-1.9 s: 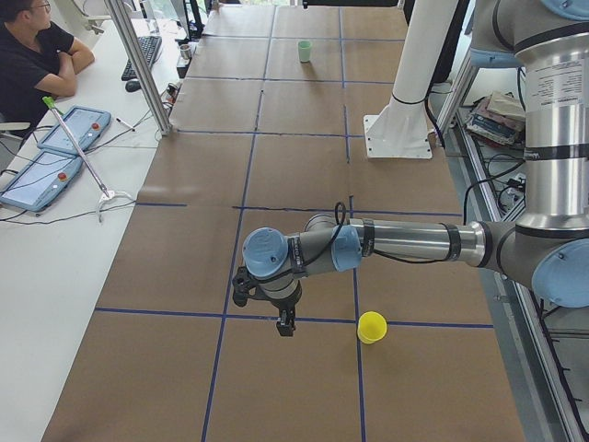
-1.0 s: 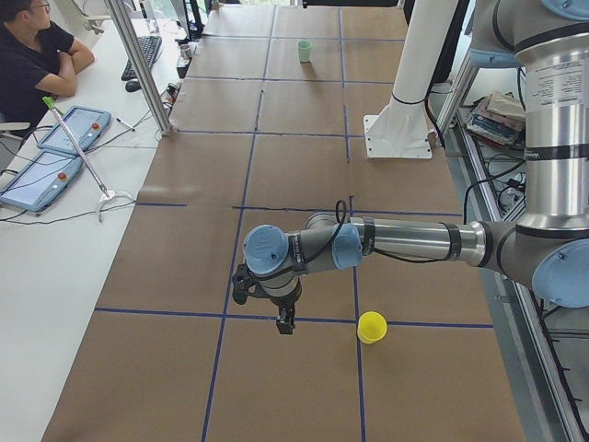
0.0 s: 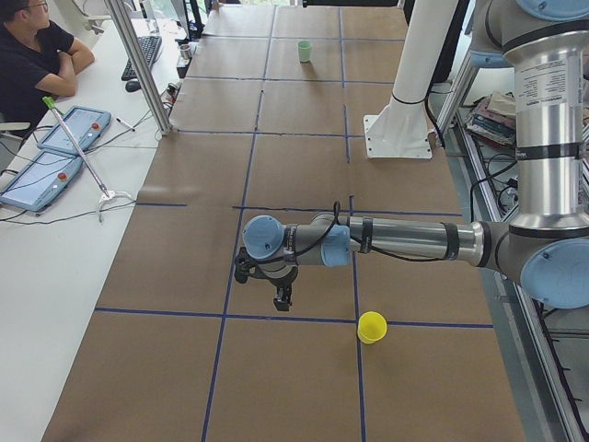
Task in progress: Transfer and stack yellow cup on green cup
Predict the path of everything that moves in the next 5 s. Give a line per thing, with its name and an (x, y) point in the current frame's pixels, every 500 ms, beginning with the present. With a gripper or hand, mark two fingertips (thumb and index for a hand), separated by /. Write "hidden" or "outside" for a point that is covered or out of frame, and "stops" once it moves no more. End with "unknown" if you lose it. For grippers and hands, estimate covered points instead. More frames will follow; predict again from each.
yellow cup: (372, 327) (372, 327) (372, 327) (372, 327) (372, 327) (372, 327) (372, 327) (374, 330) (374, 332) (369, 333) (330, 304)
right gripper: (282, 310)/(283, 302) (293, 296)/(296, 288) (304, 282)/(309, 274) (307, 285)/(326, 281) (314, 291)/(344, 290) (334, 300)/(366, 296) (353, 310)/(385, 304) (359, 330)/(390, 323) (360, 342)/(391, 336) (356, 343)/(385, 340) (318, 309)/(344, 314)
person's right hand: (61, 53)/(67, 52) (59, 52)/(66, 51) (58, 51)/(65, 49) (98, 65)/(105, 66) (132, 77)/(140, 81) stops
person's left hand: outside outside outside outside (60, 78)/(63, 83) (104, 61)/(111, 62) (143, 47)/(152, 43) stops

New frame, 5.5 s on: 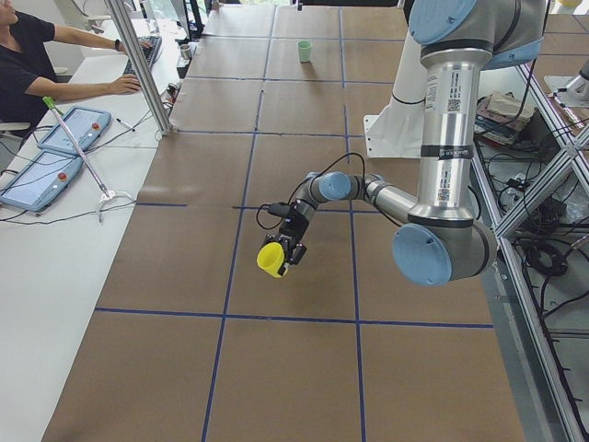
yellow cup: (272, 260) (269, 207) (266, 154) (270, 110) (294, 97) (302, 96) stops
right gripper: (263, 257)/(283, 273) (262, 207)/(274, 218) (261, 156)/(264, 164) (266, 114)/(263, 119) (289, 99)/(284, 105) (297, 97)/(292, 103) (304, 96)/(298, 102) (305, 94)/(299, 101) stops
left gripper: (300, 10)/(300, 7) (291, 16)/(291, 13) (282, 22)/(283, 19) (277, 33)/(278, 29) (285, 56)/(286, 51) (296, 66)/(296, 61) (306, 76)/(306, 71) (308, 80)/(308, 75) (309, 83)/(310, 78) (307, 85)/(307, 81) (304, 86)/(305, 83)

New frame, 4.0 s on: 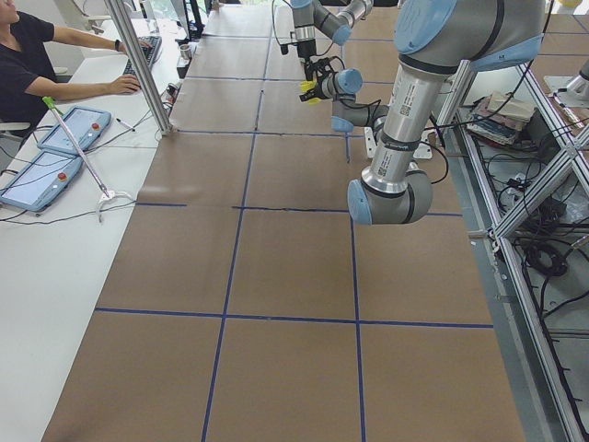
yellow cup: (310, 92) (308, 93) (306, 94) (299, 93) (281, 83) (289, 59) (297, 35) (302, 32) (305, 34) (305, 39) (305, 44)
right gripper: (306, 93)/(300, 99) (305, 92)/(299, 98) (304, 91)/(299, 97) (304, 90)/(298, 96) (304, 90)/(298, 96) (303, 93)/(298, 99) (303, 97)/(297, 102) (302, 98)/(297, 104) (301, 100)/(296, 105) (296, 102)/(291, 108) (291, 105)/(287, 111)
left gripper: (309, 83)/(310, 78) (307, 85)/(307, 81) (305, 86)/(305, 83) (297, 86)/(298, 83) (282, 76)/(282, 73) (290, 53)/(291, 50) (298, 30)/(299, 27) (303, 27)/(303, 24) (305, 29)/(305, 26) (303, 29)/(303, 26) (300, 29)/(301, 26)
person's left hand: (144, 49)/(153, 46) (144, 49)/(153, 46) (144, 49)/(153, 46) (144, 49)/(153, 46) (142, 50)/(150, 47) (134, 55)/(143, 52) (127, 60)/(136, 57) (124, 62)/(133, 59) stops

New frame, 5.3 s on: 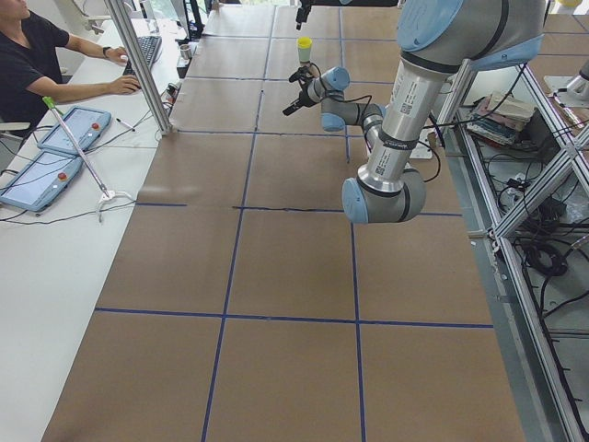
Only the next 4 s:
right gripper: (288, 107)/(283, 113) (265, 143)/(261, 145) (242, 179)/(238, 176) (220, 215)/(215, 208) (238, 249)/(235, 241) (261, 283)/(261, 275) (282, 314)/(283, 306) (288, 320)/(289, 311) (292, 323)/(292, 315)
left gripper: (298, 29)/(299, 26) outside outside outside outside outside outside outside (301, 10)/(301, 7)

